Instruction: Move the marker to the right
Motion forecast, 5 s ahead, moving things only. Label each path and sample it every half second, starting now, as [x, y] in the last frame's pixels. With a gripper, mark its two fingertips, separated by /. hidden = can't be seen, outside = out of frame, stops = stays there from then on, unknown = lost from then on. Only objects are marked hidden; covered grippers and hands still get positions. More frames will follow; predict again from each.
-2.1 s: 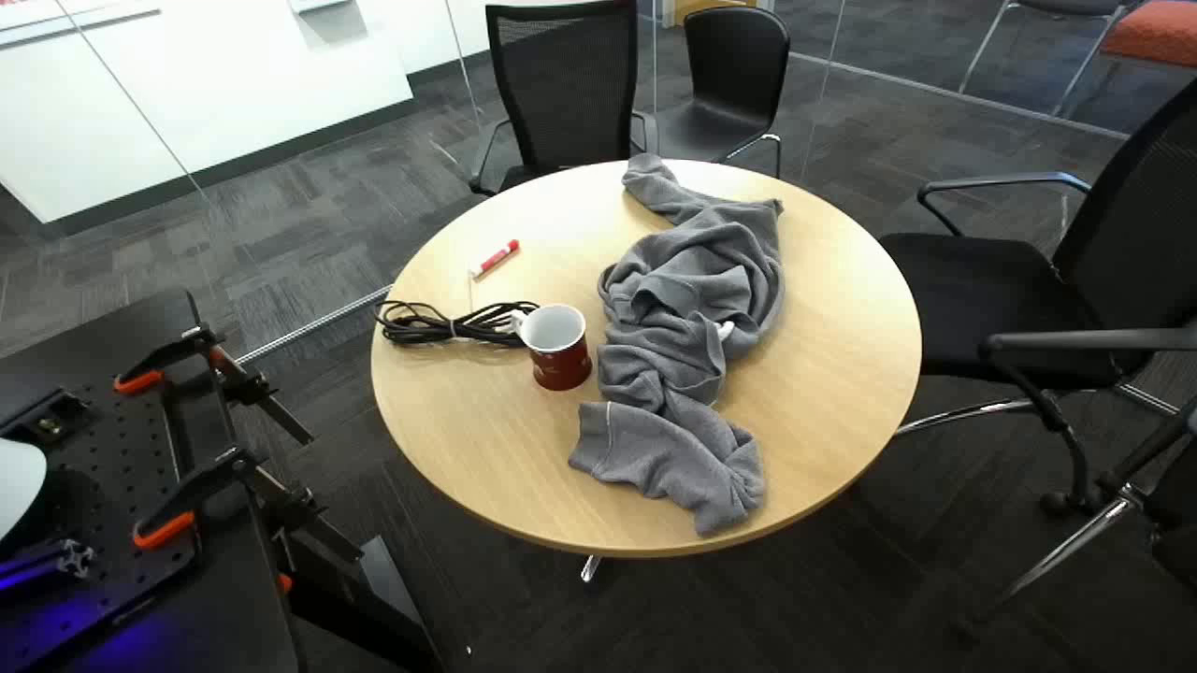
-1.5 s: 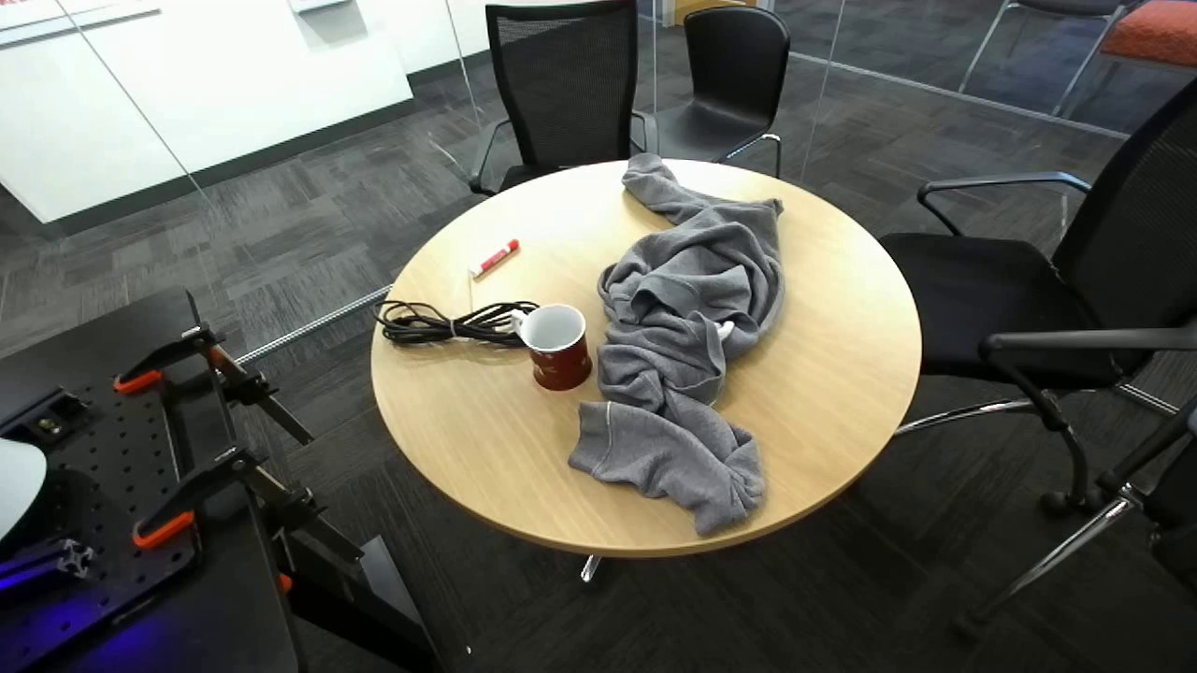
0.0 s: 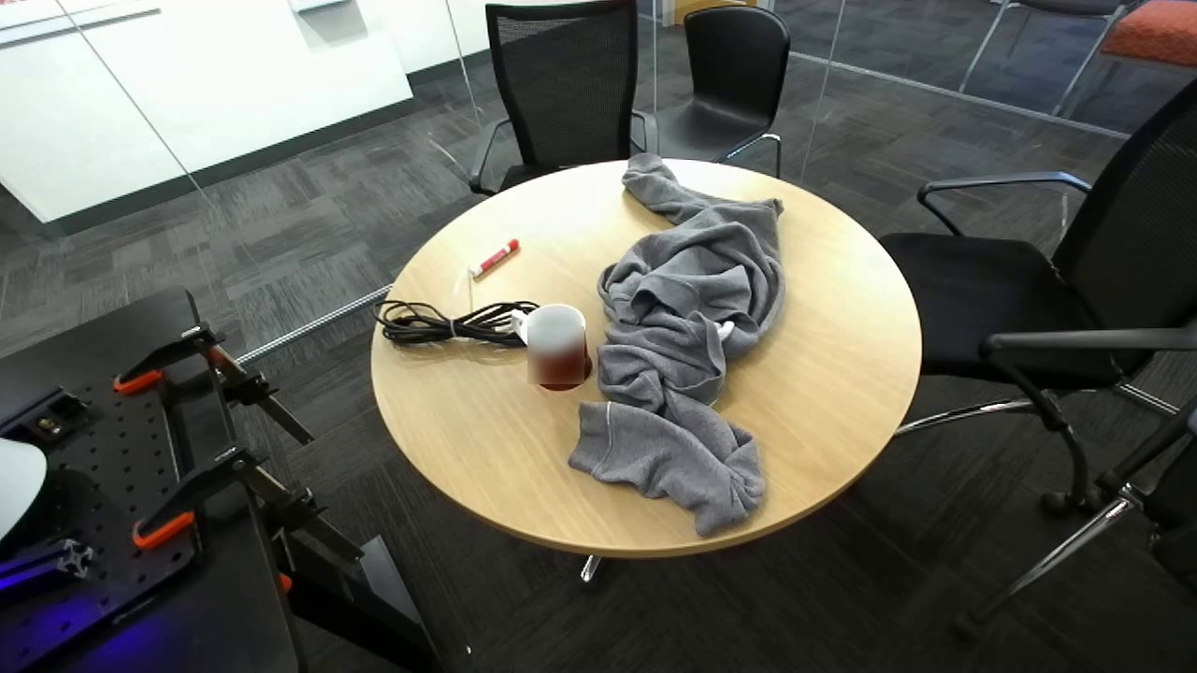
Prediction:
gripper: outside outside outside [422, 34]/[373, 29] [451, 109]/[407, 96] [465, 133]/[425, 117] [472, 155]/[434, 139] [474, 186]/[441, 169] [471, 199]/[438, 182] [474, 210]/[442, 192] [485, 236]/[453, 218]

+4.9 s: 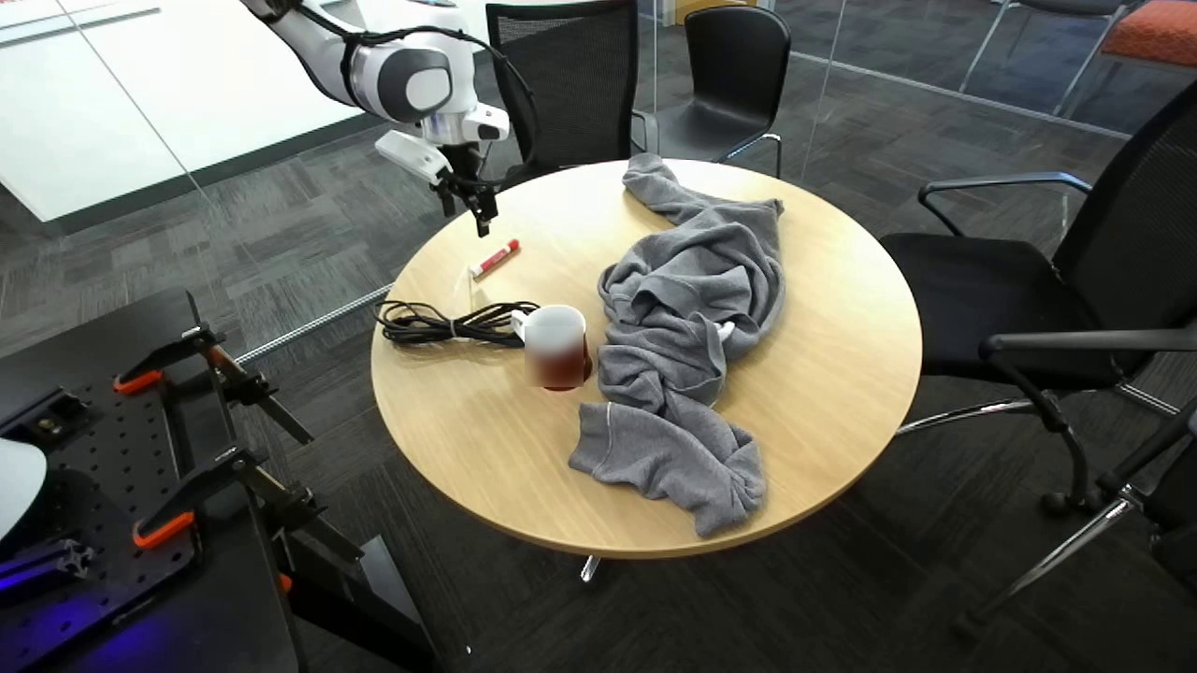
red and white marker: [494, 260] [494, 260] [494, 260] [494, 260] [495, 260] [496, 259] [503, 250] [509, 235] [510, 236] [522, 246] [545, 255]
gripper: [483, 233]/[452, 215] [492, 248]/[461, 230] [503, 255]/[472, 238] [508, 257]/[481, 241] [507, 262]/[487, 250] [502, 258]/[496, 254] [509, 252]/[502, 248] [515, 235]/[508, 232] [512, 235]/[505, 233] [531, 249]/[524, 248] [556, 255]/[547, 254]

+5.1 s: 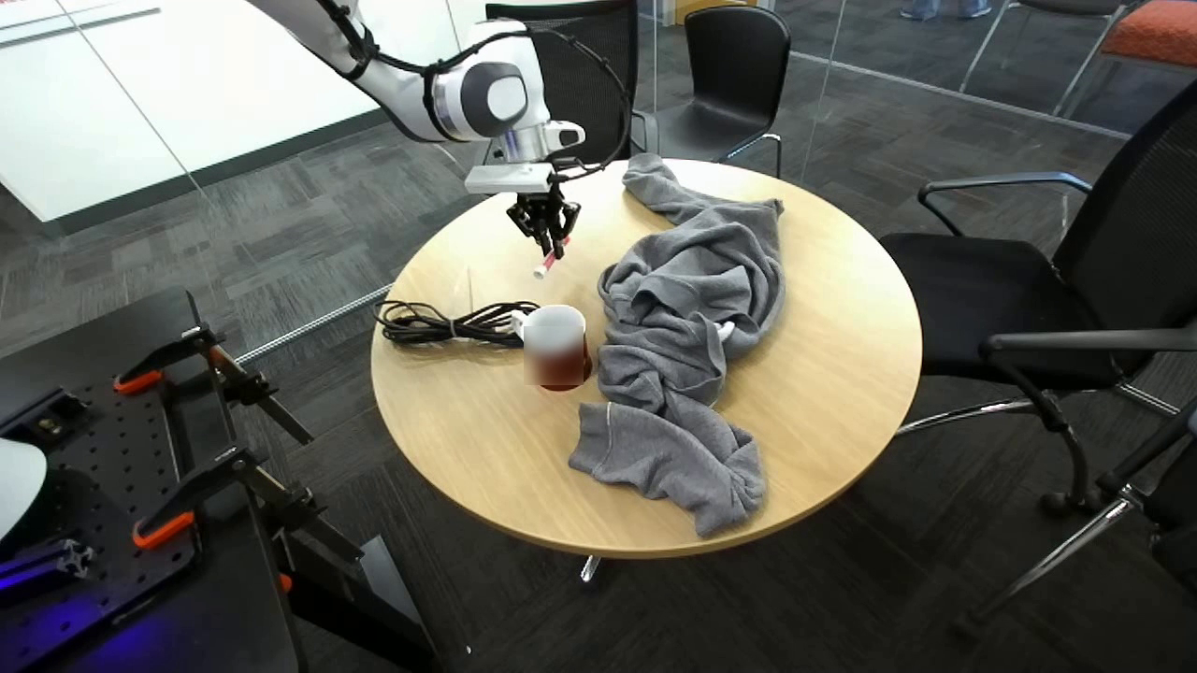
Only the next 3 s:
red and white marker: [552, 258] [553, 268] [552, 275] stops
gripper: [559, 256]/[550, 256] [561, 267]/[551, 267] [558, 271]/[549, 271] [563, 275]/[544, 276] [574, 272]/[534, 275] [577, 251]/[531, 256] [560, 225]/[511, 231]

